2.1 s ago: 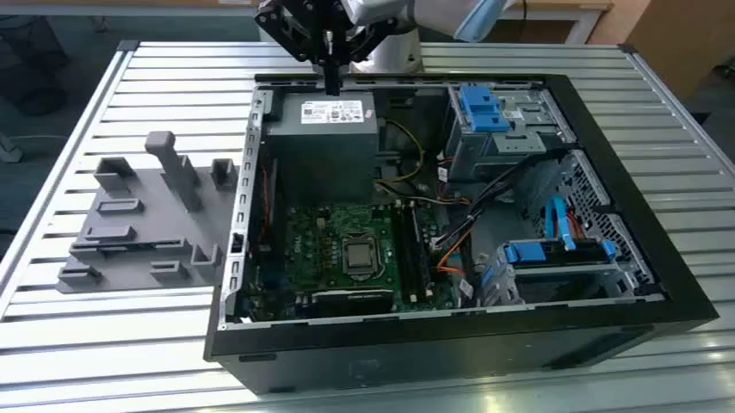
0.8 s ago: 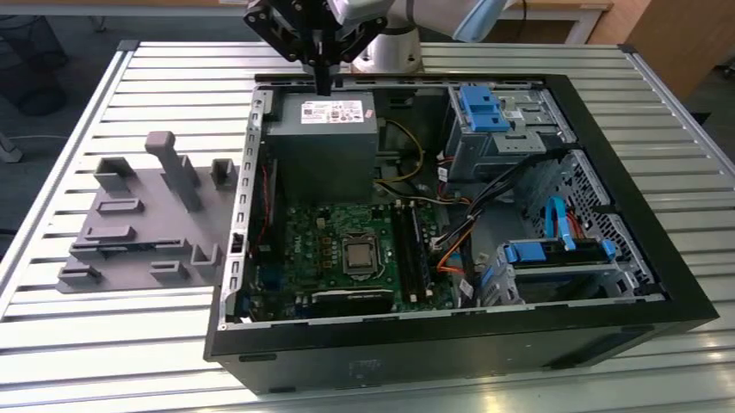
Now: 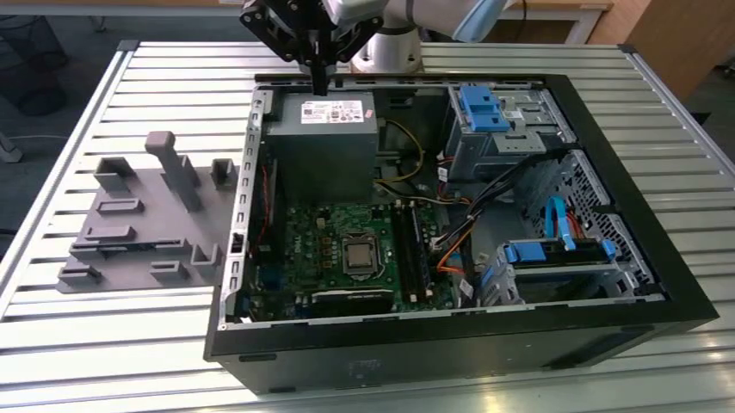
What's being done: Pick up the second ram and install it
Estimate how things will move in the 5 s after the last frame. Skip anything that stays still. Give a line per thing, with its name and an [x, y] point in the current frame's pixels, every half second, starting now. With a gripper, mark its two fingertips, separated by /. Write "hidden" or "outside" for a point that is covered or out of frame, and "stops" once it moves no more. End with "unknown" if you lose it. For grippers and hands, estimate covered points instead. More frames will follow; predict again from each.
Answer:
gripper: [323, 98]/[322, 98] [320, 98]/[320, 98] [318, 98]/[318, 98] [316, 98]/[316, 98] [314, 98]/[314, 98] [312, 98]/[312, 98] [310, 98]/[310, 98] [308, 98]/[308, 98] stops

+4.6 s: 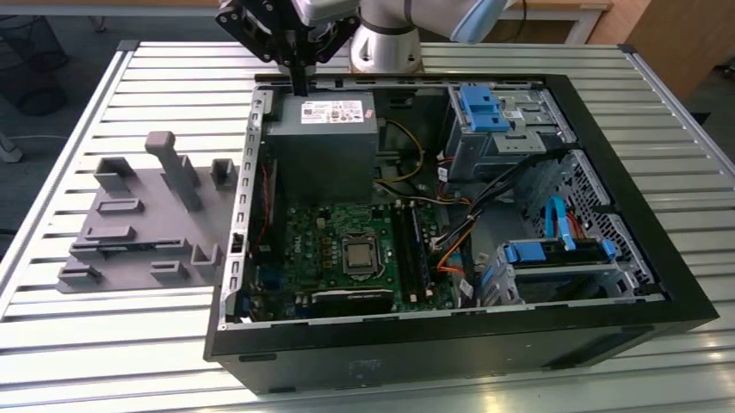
gripper: [304, 98]/[304, 98] [302, 98]/[302, 98] [300, 98]/[300, 98] [299, 98]/[298, 98] [297, 98]/[296, 98] [295, 98]/[294, 98] [292, 98]/[292, 98] [290, 99]/[289, 99] [287, 99]/[287, 99] [284, 99]/[284, 99] [281, 99]/[281, 99]

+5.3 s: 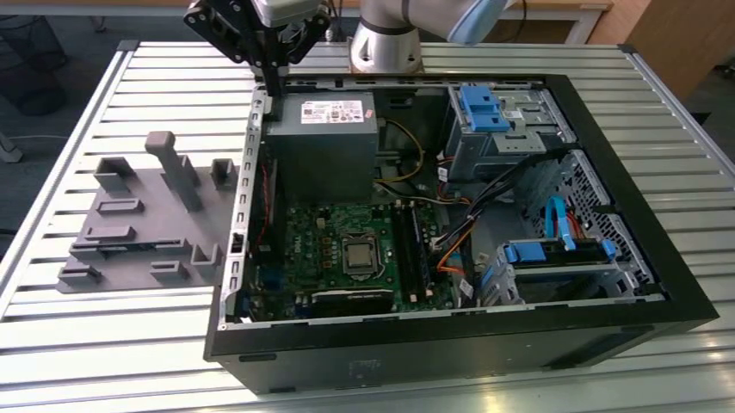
gripper: [279, 99]/[279, 99] [276, 99]/[276, 99] [273, 99]/[272, 99] [270, 99]/[269, 99] [267, 99]/[266, 99] [264, 99]/[263, 99] [261, 99]/[261, 99] [256, 100]/[255, 99] [248, 100]/[247, 100] [241, 100]/[241, 100] [235, 100]/[234, 100]

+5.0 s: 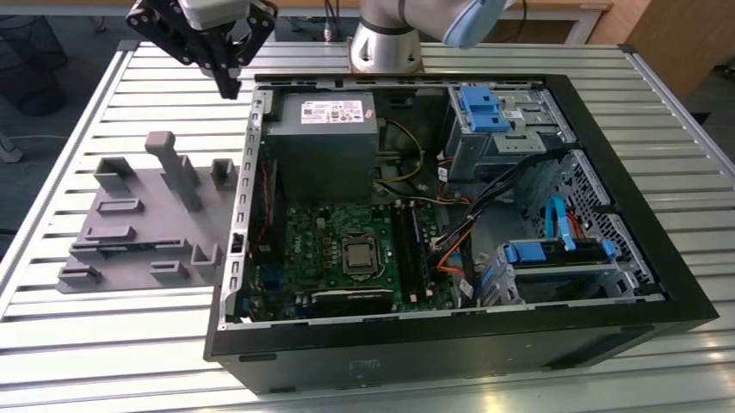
gripper: [235, 100]/[234, 100] [227, 101]/[226, 101] [220, 101]/[219, 101] [213, 101]/[213, 101] [207, 102]/[207, 102] [200, 102]/[200, 102] [195, 103]/[195, 103] [190, 103]/[190, 103] [186, 104]/[185, 104] [179, 105]/[178, 105] [167, 106]/[167, 106]

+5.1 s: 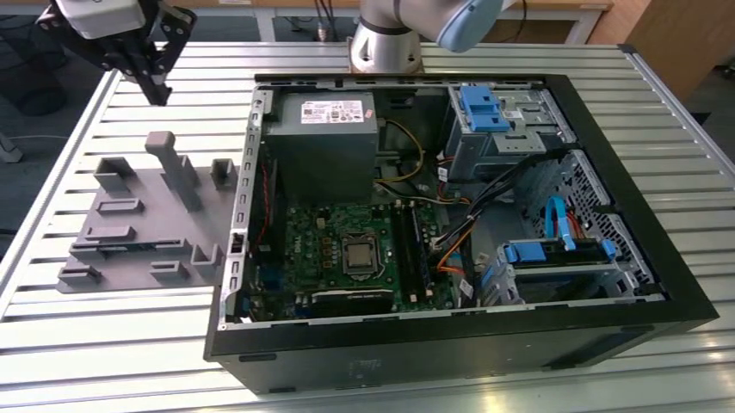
gripper: [165, 106]/[164, 106] [154, 106]/[153, 106] [148, 107]/[147, 107] [143, 109]/[142, 109] [136, 110]/[135, 110] [129, 113]/[129, 113] [123, 116]/[122, 116] [115, 118]/[114, 118] [105, 120]/[105, 120] [97, 122]/[96, 122] [91, 126]/[90, 126]

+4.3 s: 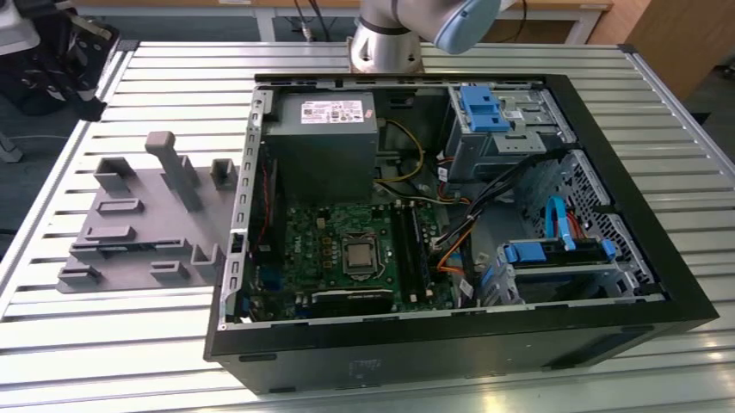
gripper: [100, 121]/[99, 121] [93, 124]/[93, 124] [87, 128]/[87, 128] [79, 130]/[78, 130] stops

